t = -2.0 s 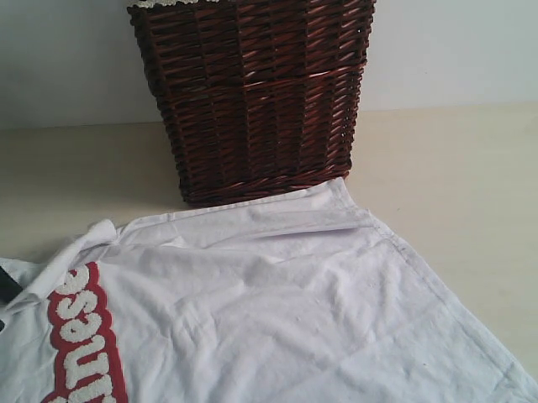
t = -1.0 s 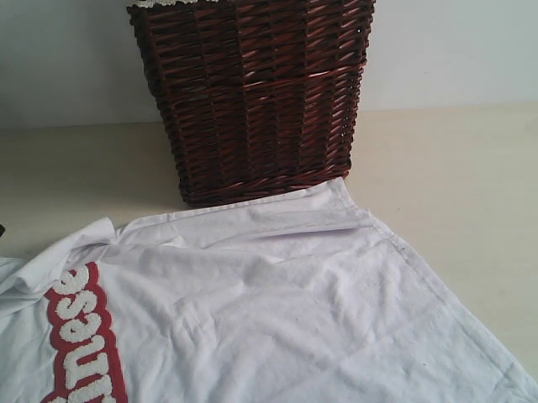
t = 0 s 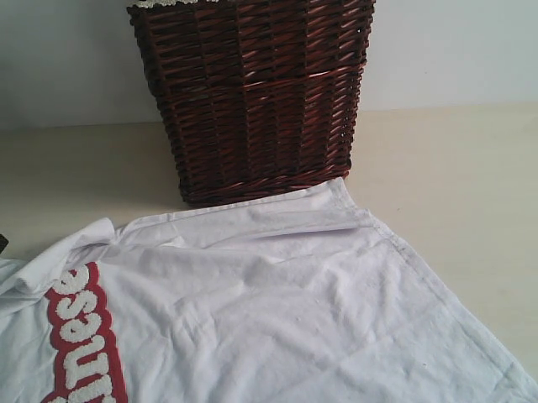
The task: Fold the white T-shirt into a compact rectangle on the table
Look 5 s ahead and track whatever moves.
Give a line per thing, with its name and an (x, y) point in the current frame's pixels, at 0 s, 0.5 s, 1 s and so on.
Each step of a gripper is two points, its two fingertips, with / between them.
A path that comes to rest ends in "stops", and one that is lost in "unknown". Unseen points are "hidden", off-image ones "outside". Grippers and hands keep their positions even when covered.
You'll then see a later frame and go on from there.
white T-shirt with red lettering: (248, 315) (248, 315) (248, 315) (248, 315) (246, 314) (231, 306) (235, 308) (235, 308) (235, 308) (235, 308) (230, 310)
robot's left gripper: (2, 249)/(2, 249) outside outside outside (1, 247)/(2, 247) outside outside outside/(4, 176) outside outside outside

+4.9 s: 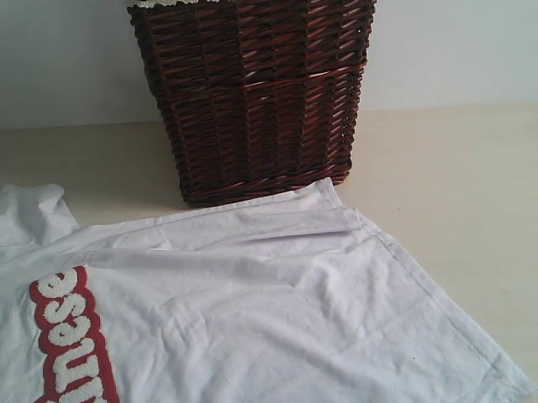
robot's right gripper: outside outside outside outside outside outside outside outside outside (428, 284)/(428, 284) (459, 358)/(459, 358)

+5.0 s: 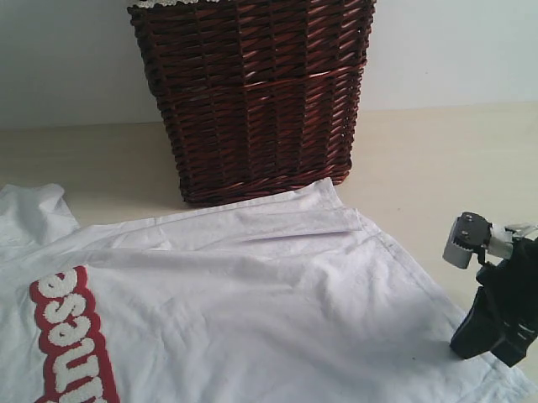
white T-shirt with red lettering: (230, 310) (242, 305) (247, 305) (251, 305) (269, 305) (275, 305) (275, 305) (285, 304) (291, 303) stops
robot's right gripper: (459, 358)/(459, 358) outside (520, 334)/(520, 332) (446, 325)/(446, 324) (502, 347)/(502, 347) (502, 310)/(502, 310) (432, 279)/(432, 279) (465, 266)/(465, 266) (473, 218)/(479, 212) (527, 345)/(486, 276) outside/(518, 238)

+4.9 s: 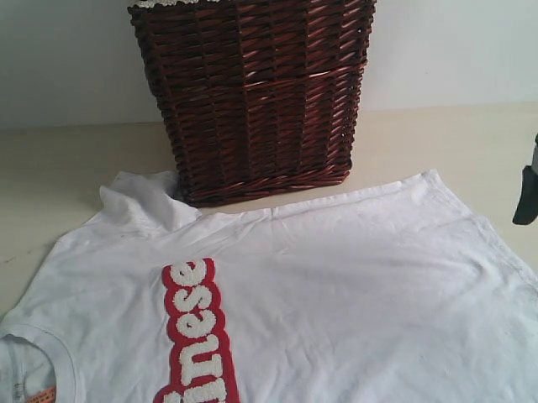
robot's left gripper: outside outside outside outside outside (11, 320)/(11, 320) (60, 266)/(78, 283) (30, 340)/outside (37, 356)/outside (27, 362)/outside (35, 362)/outside
robot's right gripper: outside/(518, 227) outside/(505, 267) (531, 316)/(516, 294) (526, 306)/(523, 301) stops

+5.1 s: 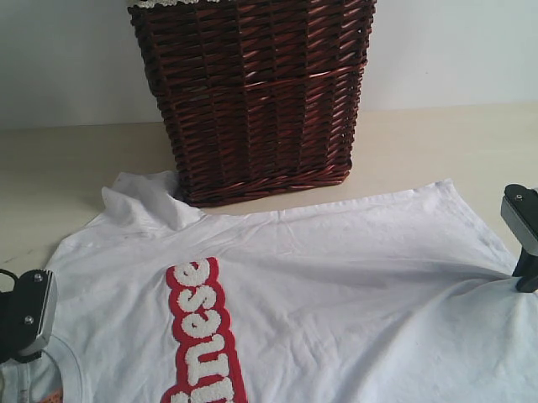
white T-shirt with red lettering: (293, 304) (293, 304) (293, 304) (293, 304) (292, 303) (292, 303) (292, 303) (291, 302) (252, 261) (236, 197) (274, 227)
robot's left gripper: (35, 359)/outside (28, 375)/outside (26, 381)/outside (30, 389)/outside outside outside outside outside outside outside outside
robot's right gripper: (526, 306)/(523, 301) (526, 306)/(523, 301) (526, 306)/(523, 301) (526, 306)/(523, 301) (526, 306)/(523, 301) (526, 306)/(523, 301) (519, 303)/(517, 298) (519, 303)/(516, 298) outside outside outside

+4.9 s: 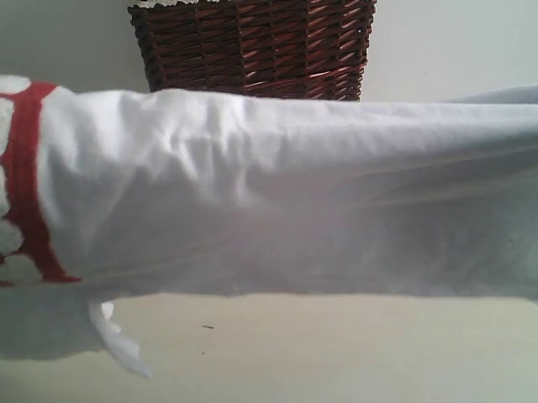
white T-shirt with red lettering: (254, 203) (357, 322) (315, 365) (281, 320) (262, 294) stops
robot's left gripper: outside outside outside outside outside/(23, 186) outside outside outside outside outside (37, 346)/(37, 347)

